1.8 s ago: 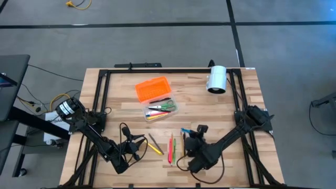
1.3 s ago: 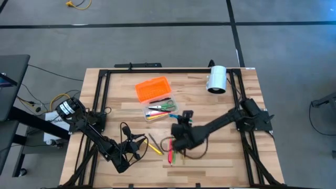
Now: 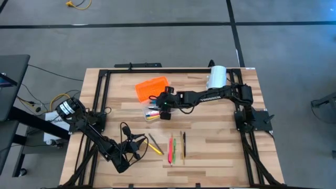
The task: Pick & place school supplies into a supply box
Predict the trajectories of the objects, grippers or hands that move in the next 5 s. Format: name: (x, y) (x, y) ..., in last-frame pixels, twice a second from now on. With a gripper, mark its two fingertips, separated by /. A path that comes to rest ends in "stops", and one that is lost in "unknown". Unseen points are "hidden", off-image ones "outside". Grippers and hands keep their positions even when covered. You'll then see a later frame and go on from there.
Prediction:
robot's left gripper: (145, 134)/(146, 137) (145, 135)/(146, 137) (146, 139)/(147, 141) (155, 153)/(154, 156) (155, 151)/(154, 154) (154, 145)/(153, 148) (152, 145)/(151, 147) (151, 146)/(151, 147) (151, 146)/(150, 148) (148, 146)/(148, 149) (148, 146)/(147, 149)
robot's right gripper: (159, 104)/(159, 101) (160, 112)/(160, 107) (174, 126)/(173, 121) (188, 140)/(188, 135) (200, 151)/(200, 146) (207, 158)/(207, 153) (206, 162)/(207, 157) stops

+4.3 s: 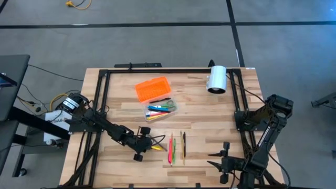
robot's left gripper: (149, 146)/(149, 148) (148, 146)/(147, 149) (147, 147)/(147, 148) (147, 147)/(147, 148) (148, 147)/(147, 148) (148, 147)/(147, 148) (148, 146)/(148, 147) (149, 145)/(148, 147) (149, 145)/(149, 147) (151, 148)/(151, 149) (154, 142)/(153, 143)

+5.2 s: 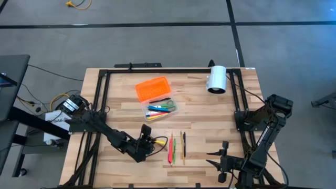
yellow marker: (155, 141) (160, 121) (159, 105) stops
black pen: (185, 145) (185, 145) (185, 145) (185, 145) (185, 145) (185, 145) (185, 145) (185, 145) (184, 145) (186, 144) (194, 145)
robot's left gripper: (156, 140)/(156, 141) (161, 120)/(161, 121) (160, 105)/(160, 106) (160, 103)/(161, 106) (162, 119)/(162, 123) (156, 148)/(155, 152) (150, 153)/(149, 157) stops
robot's right gripper: (206, 160)/(207, 154) (206, 159)/(207, 154) (206, 158)/(207, 153) (206, 157)/(206, 152) (198, 150)/(200, 145) (187, 144)/(189, 139) (182, 143)/(184, 139) (183, 143)/(185, 140) (183, 144)/(185, 141) (186, 145)/(188, 141) (194, 144)/(196, 140)

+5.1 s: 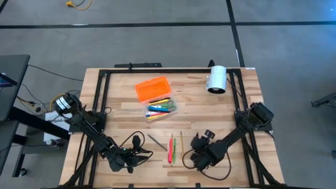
robot's right gripper: (196, 145)/(198, 141) (197, 145)/(200, 142) (198, 146)/(199, 143) (199, 145)/(199, 145) (198, 146)/(199, 145) (198, 146)/(198, 145) (197, 146)/(198, 145) (197, 146)/(197, 145) (196, 146)/(196, 145) (193, 147)/(193, 146) (191, 144)/(191, 144)

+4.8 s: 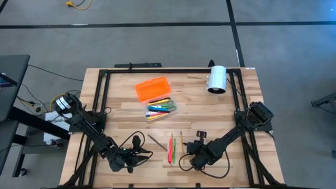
black pen: (196, 146) (193, 142) (190, 133) (174, 116) (162, 104) stops
robot's left gripper: (150, 153)/(149, 157) (150, 153)/(149, 157) (150, 153)/(149, 157) (149, 154)/(148, 158) (148, 151)/(147, 155) (148, 151)/(147, 155) (148, 151)/(147, 155) (152, 143)/(151, 147) (157, 140)/(156, 145) (160, 140)/(158, 144) (160, 141)/(158, 145)
robot's right gripper: (192, 146)/(192, 145) (190, 141)/(190, 141) (185, 131)/(185, 131) (170, 115)/(170, 115) (162, 102)/(162, 102) (161, 101)/(161, 100) (160, 107)/(161, 103) (164, 124)/(164, 121) (179, 142)/(179, 138) (191, 153)/(192, 149) (197, 156)/(198, 152)

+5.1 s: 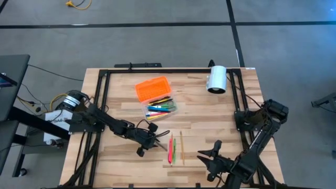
gray pen: (158, 143) (158, 143) (158, 143) (159, 143) (159, 143) (159, 143) (158, 143) (157, 141) (156, 139) (157, 138) (157, 135)
robot's left gripper: (160, 142)/(158, 146) (162, 141)/(161, 145) (159, 142)/(159, 144) (159, 142)/(159, 143) (158, 143)/(158, 144) (158, 142)/(157, 144) (157, 142)/(157, 143) (158, 140)/(157, 141) (158, 137)/(158, 137) (158, 136)/(158, 137) (159, 132)/(159, 133)

